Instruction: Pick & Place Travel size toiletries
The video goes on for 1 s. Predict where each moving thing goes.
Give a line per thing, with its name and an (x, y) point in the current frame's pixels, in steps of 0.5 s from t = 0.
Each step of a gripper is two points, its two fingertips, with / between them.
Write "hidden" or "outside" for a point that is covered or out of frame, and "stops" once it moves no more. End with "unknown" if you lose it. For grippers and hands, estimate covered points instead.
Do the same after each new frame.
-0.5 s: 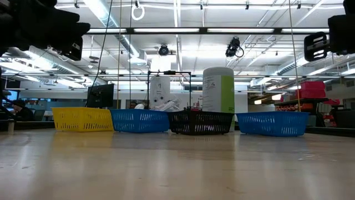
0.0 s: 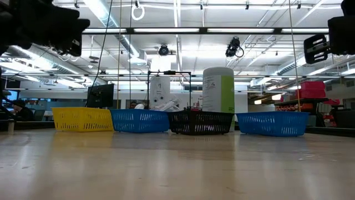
robot's left gripper: (90, 26)/(80, 18) (78, 19)/(67, 12) (71, 32)/(60, 26)

